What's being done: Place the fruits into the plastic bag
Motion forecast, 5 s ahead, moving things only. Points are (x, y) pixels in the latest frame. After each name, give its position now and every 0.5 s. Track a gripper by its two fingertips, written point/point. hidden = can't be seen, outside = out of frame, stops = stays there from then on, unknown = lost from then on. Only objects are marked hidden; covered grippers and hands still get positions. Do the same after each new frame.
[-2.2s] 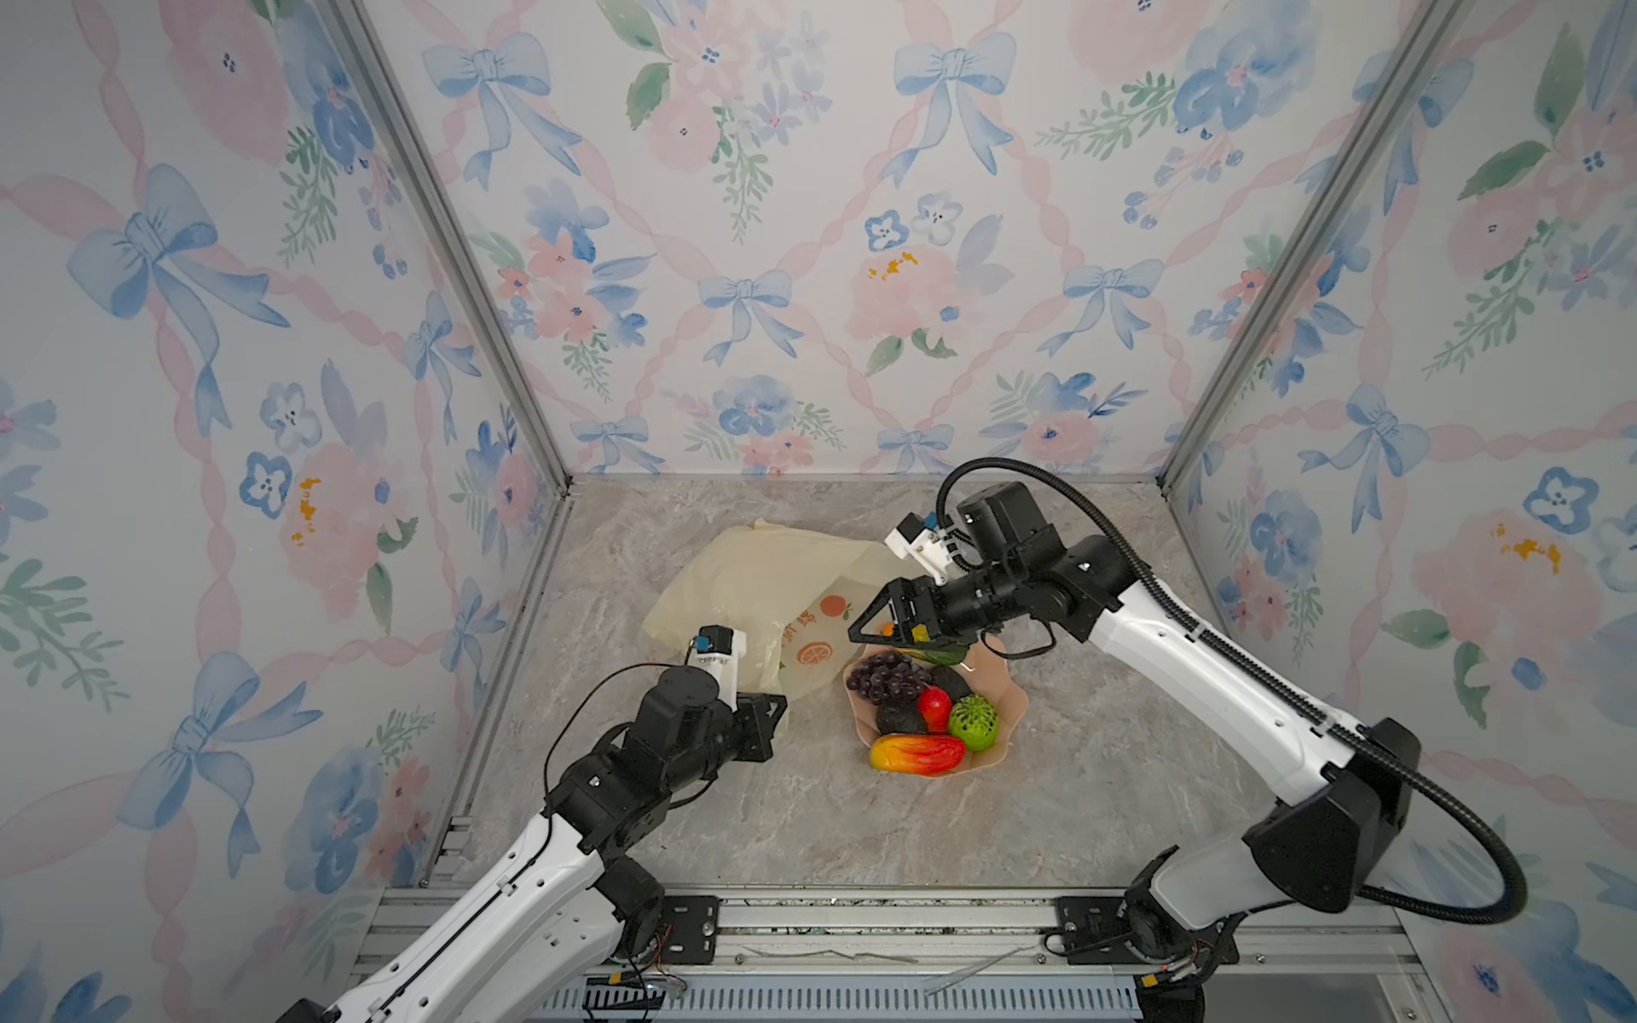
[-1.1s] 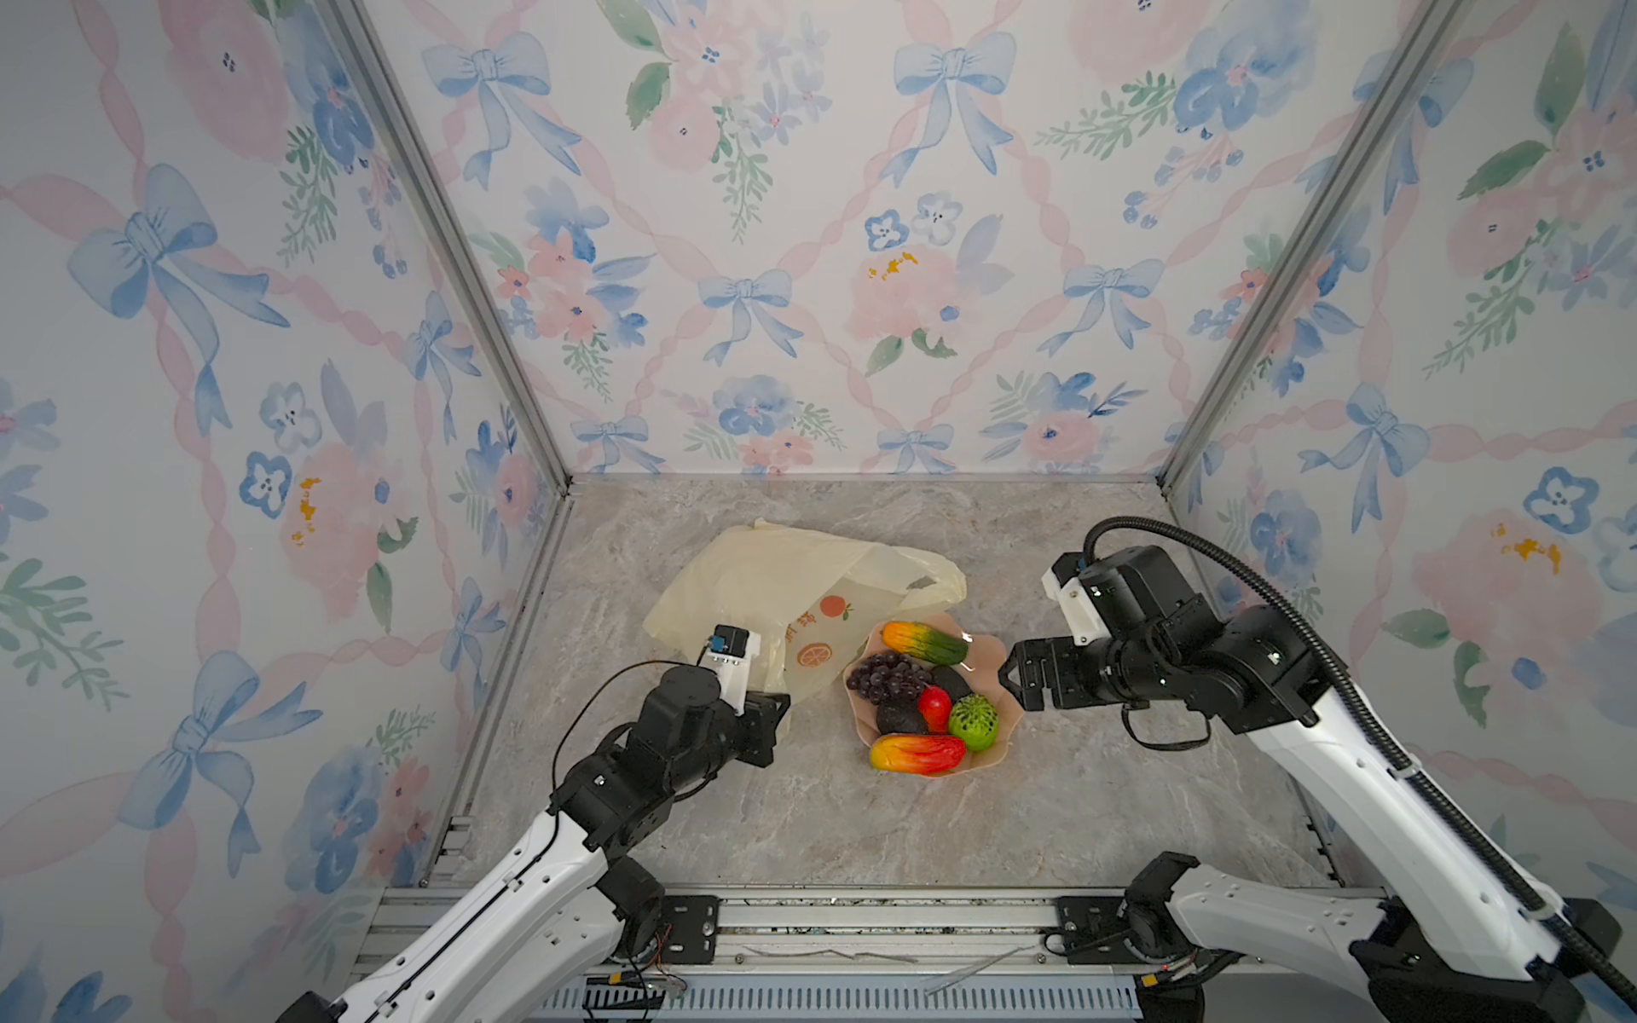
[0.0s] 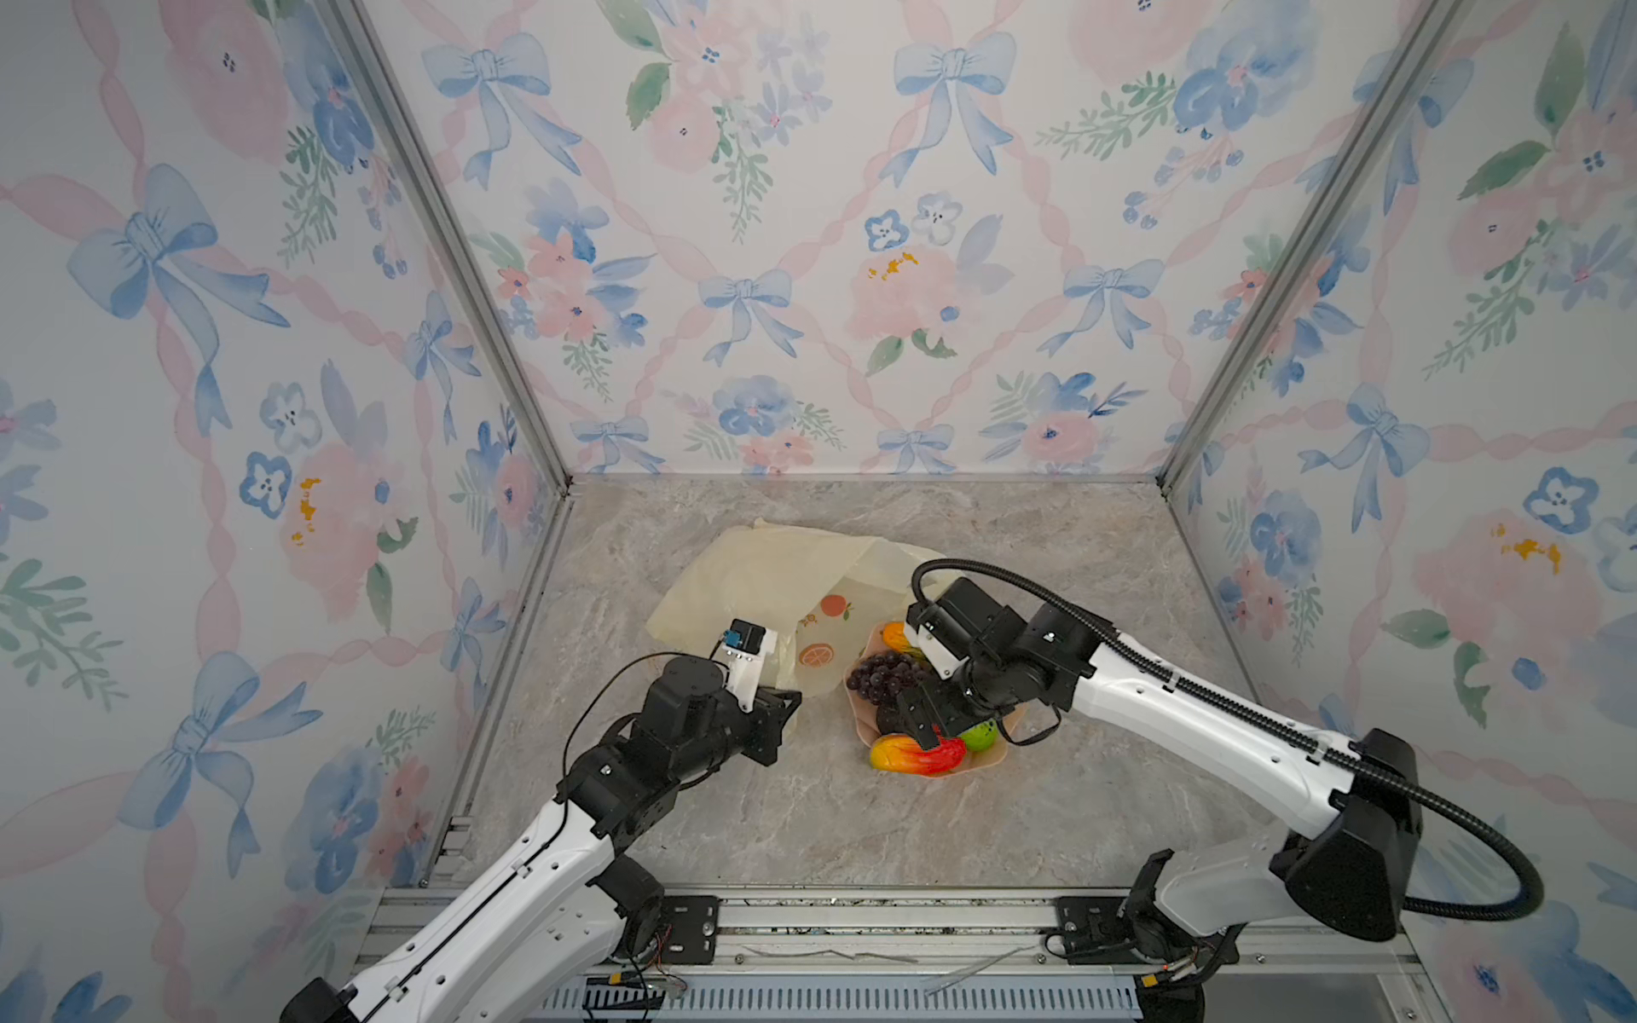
long red-yellow mango: (918, 754) (918, 754) (918, 754) (918, 754) (918, 754) (925, 757) (941, 749) (964, 697) (969, 661) (949, 652) (929, 642)
robot's right gripper: (904, 728)/(962, 698) (887, 788)/(924, 724) (890, 791)/(921, 725) (888, 775)/(918, 716) (896, 775)/(919, 725) (901, 763)/(919, 727) (909, 741)/(927, 711) (942, 687)/(966, 670) (965, 638)/(986, 647) (982, 630)/(994, 650) (931, 617)/(942, 638)

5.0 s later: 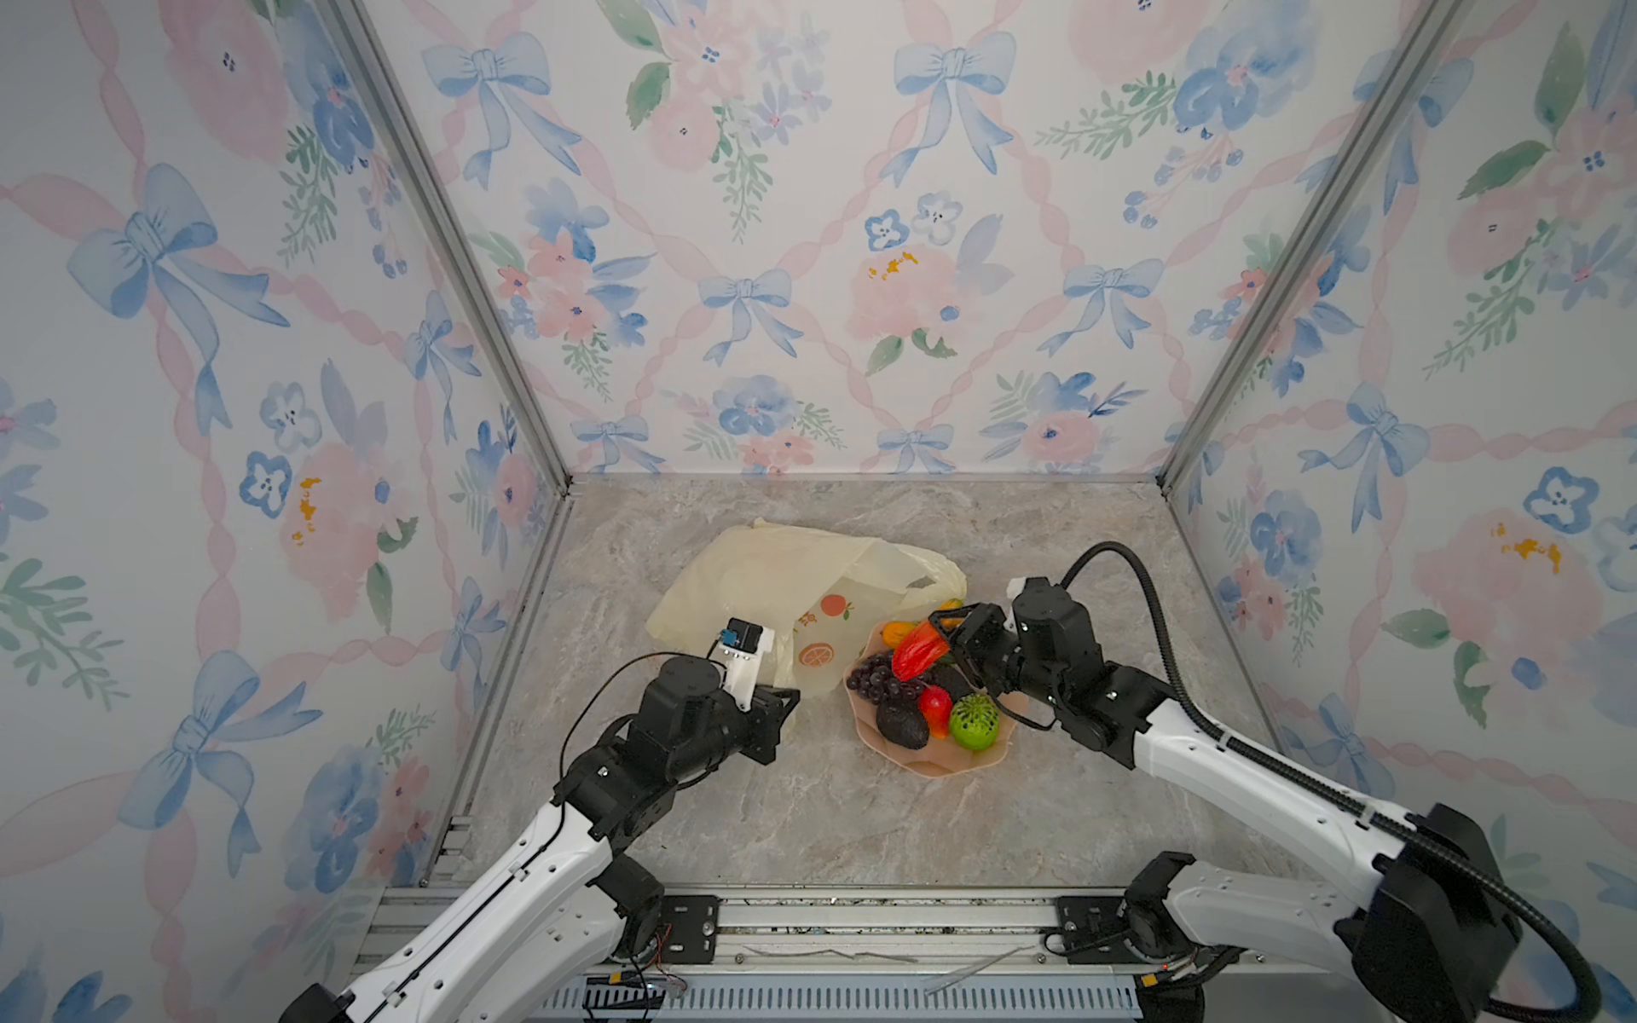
long red-yellow mango: (929, 642) (853, 624) (812, 622) hidden hidden hidden hidden hidden hidden hidden hidden
robot's right gripper: (931, 617)/(942, 638) (855, 594)/(865, 613) (802, 597)/(811, 618) (782, 589)/(790, 613) (772, 588)/(784, 624) (776, 584)/(788, 621) (792, 581)/(815, 618) (827, 595)/(866, 621) (894, 602)/(944, 618) (996, 658)/(1058, 659) (992, 659)/(1059, 648)

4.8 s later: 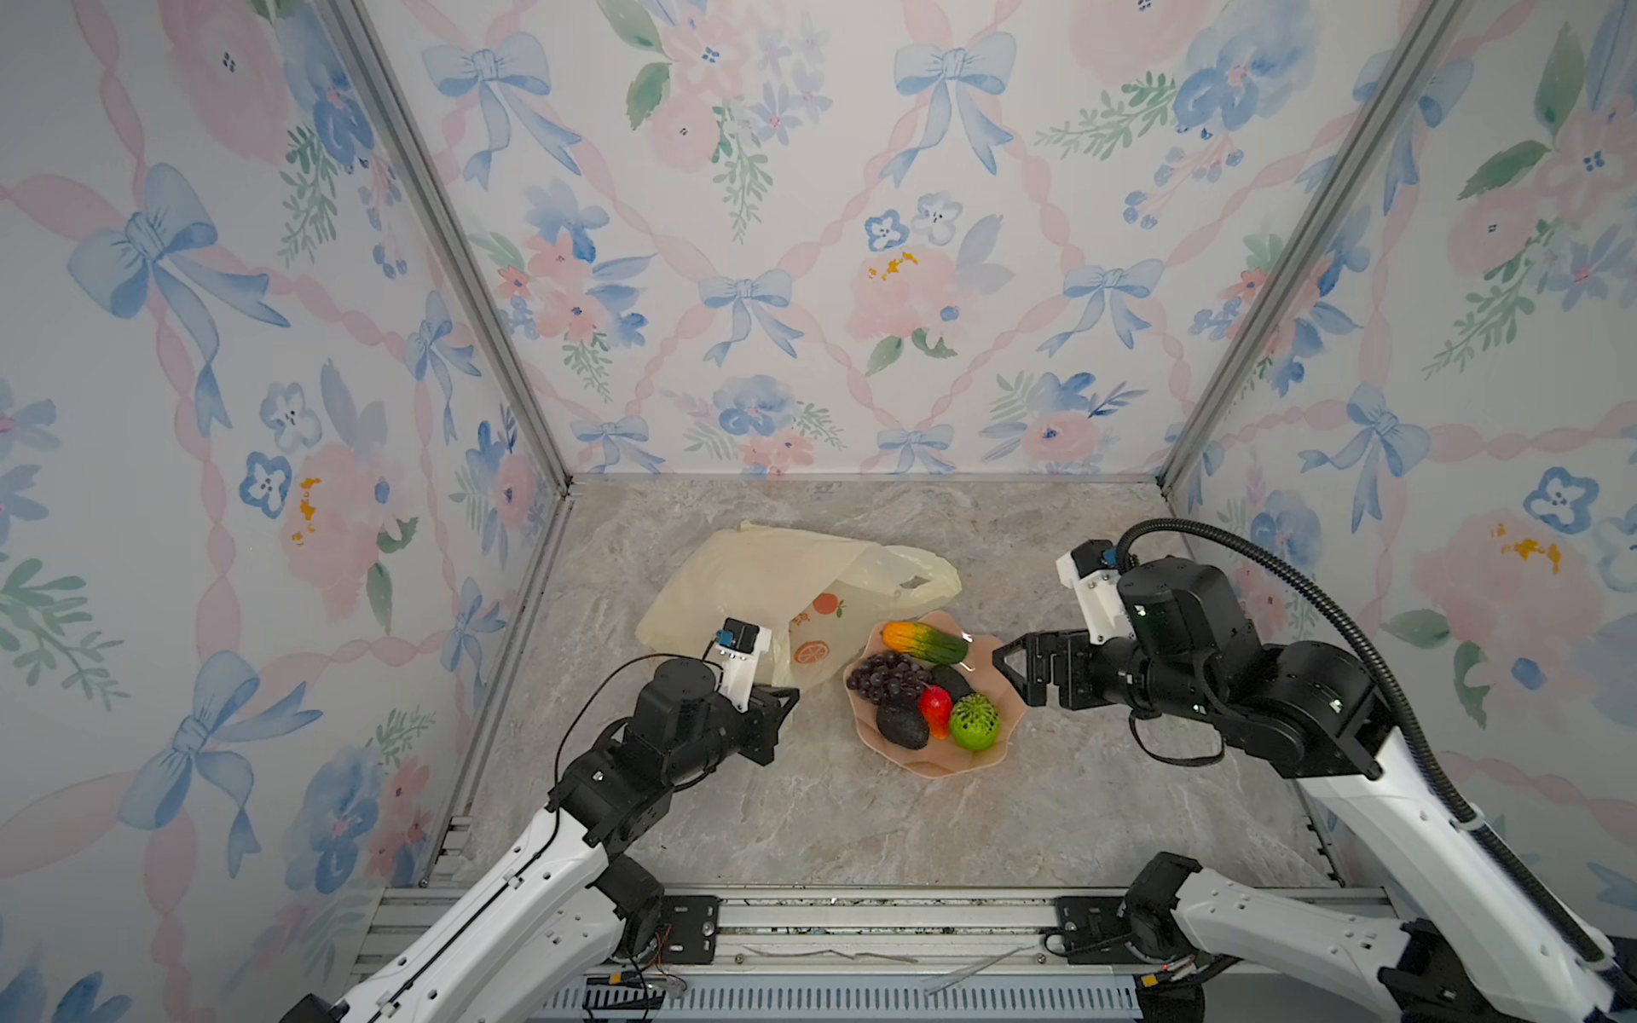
bumpy green custard apple: (975, 724) (975, 724) (975, 724) (975, 724) (976, 725) (976, 726) (975, 726) (982, 722) (997, 695) (983, 651) (939, 631)
robot's right gripper: (995, 655)/(1061, 650) (988, 665)/(1054, 652) (956, 704)/(1018, 687) (953, 741)/(1011, 715) (942, 742)/(999, 713) (947, 740)/(997, 715) (952, 742)/(996, 720) (960, 738)/(997, 719) (989, 702)/(1029, 691) (976, 646)/(1008, 656) (926, 613)/(949, 633)

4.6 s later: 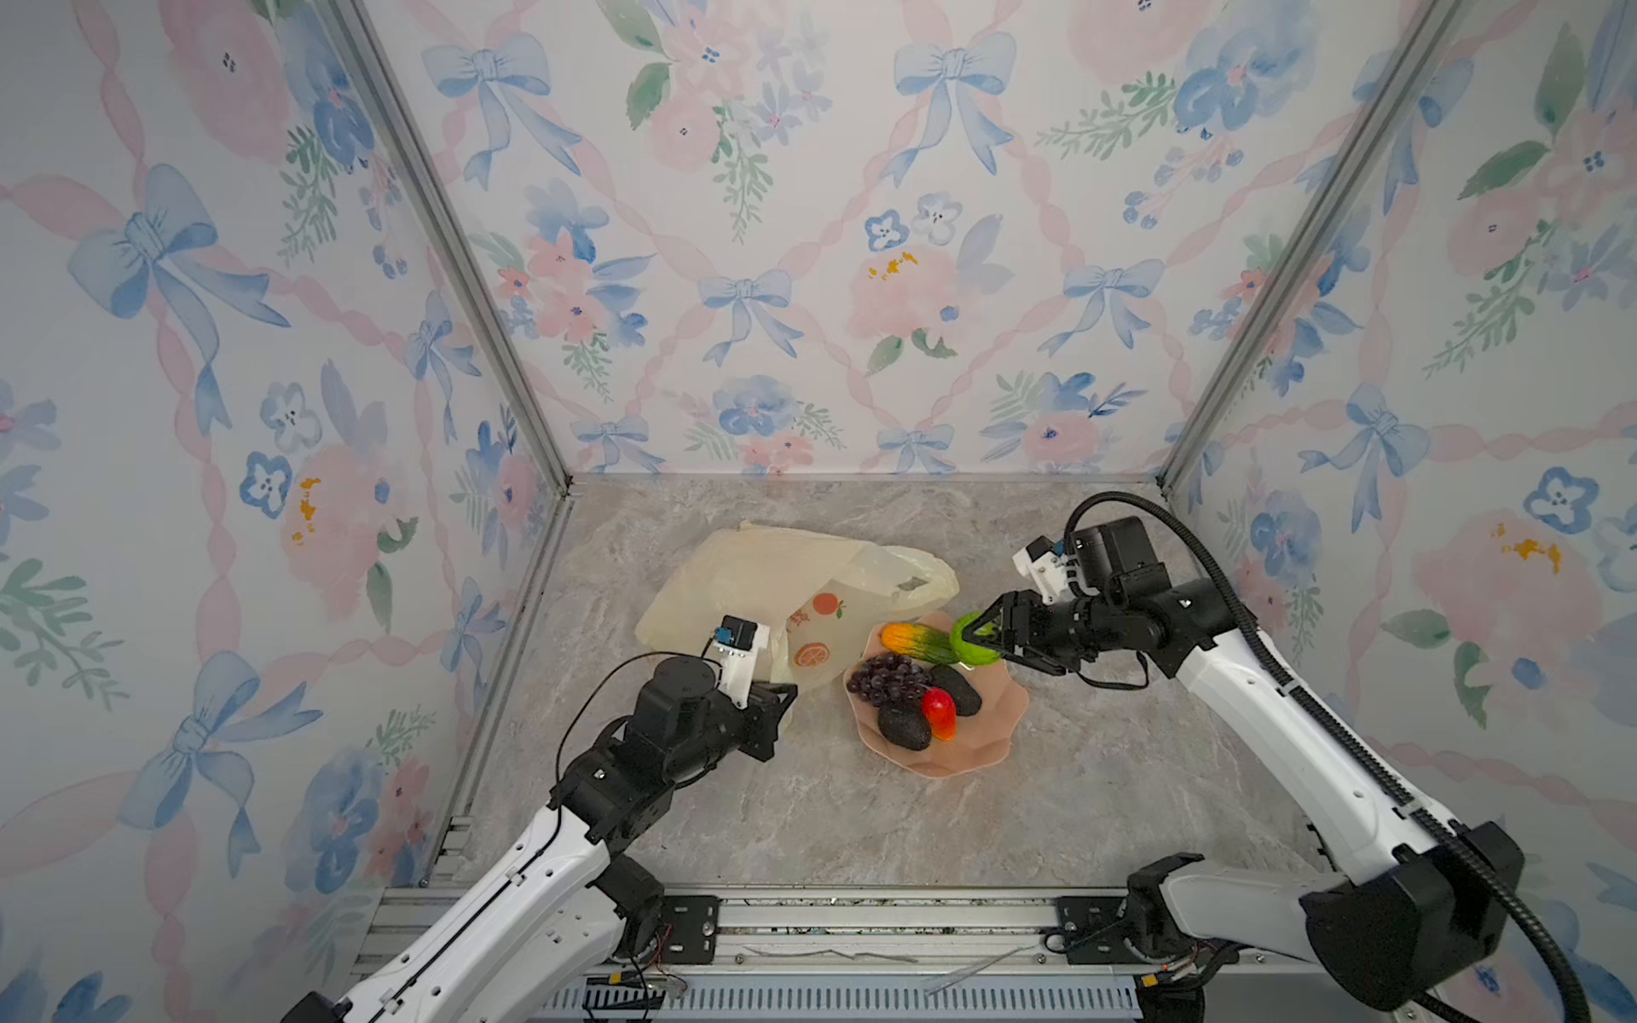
bumpy green custard apple: (977, 639) (925, 627) (872, 615) (841, 605) (833, 600) (830, 598) (825, 599) (814, 600) stops
robot's right gripper: (966, 634)/(995, 649) (904, 617)/(927, 637) (851, 608)/(875, 626) (831, 601)/(855, 618) (820, 596)/(845, 613) (816, 593)/(841, 611) (811, 588)/(840, 610) (806, 579)/(840, 605) (806, 579)/(840, 605) (806, 579)/(843, 602) (835, 614)/(882, 623)

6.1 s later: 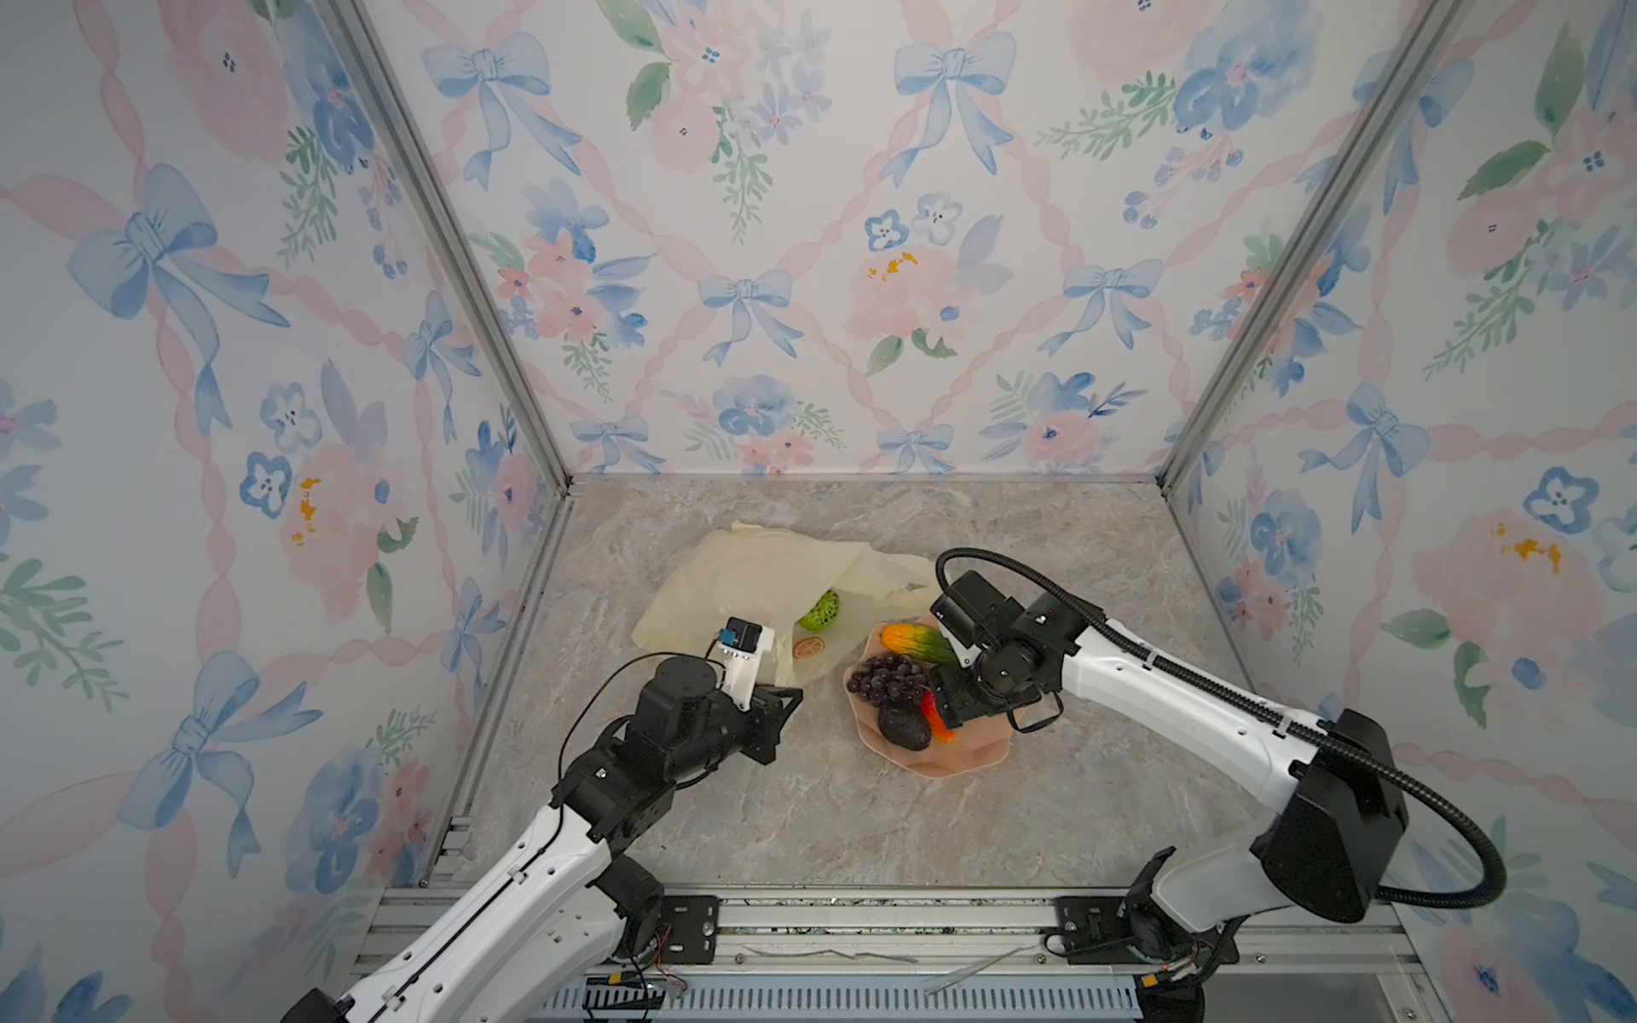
small red-orange fruit: (939, 714) (941, 716) (941, 729) (947, 731) (954, 718) (946, 685) (905, 642) (857, 624) (811, 624) hidden hidden
robot's right gripper: (939, 712)/(991, 696) (921, 713)/(965, 699) (916, 713)/(954, 701) (924, 712)/(949, 704) (940, 698)/(964, 692) (947, 656)/(969, 660) (912, 608)/(929, 619) (848, 594)/(863, 606) (797, 601)/(809, 614) (759, 608)/(769, 623) (747, 596)/(765, 623)

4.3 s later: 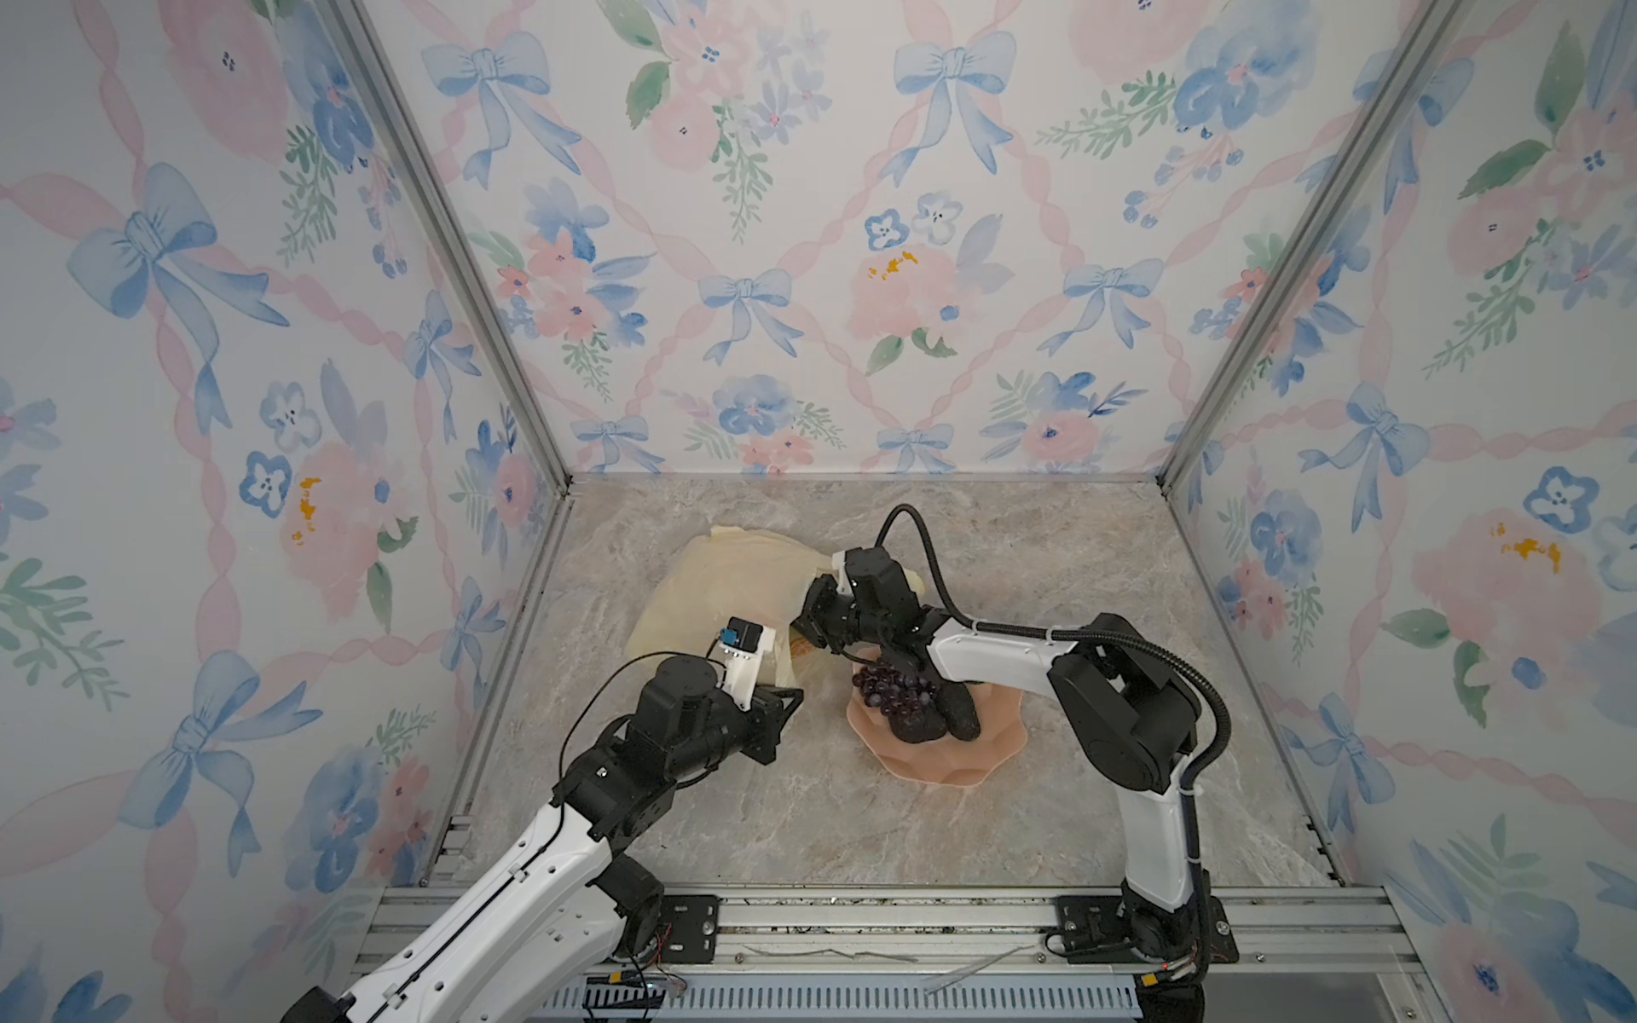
robot's right gripper: (772, 601)/(781, 615) (755, 607)/(768, 627) (742, 592)/(766, 624) (742, 603)/(777, 632) (748, 601)/(793, 623) (787, 596)/(840, 610) (843, 513)/(893, 531) (905, 543)/(965, 548) (950, 657)/(1017, 640) (934, 687)/(988, 646) (940, 678)/(984, 642)

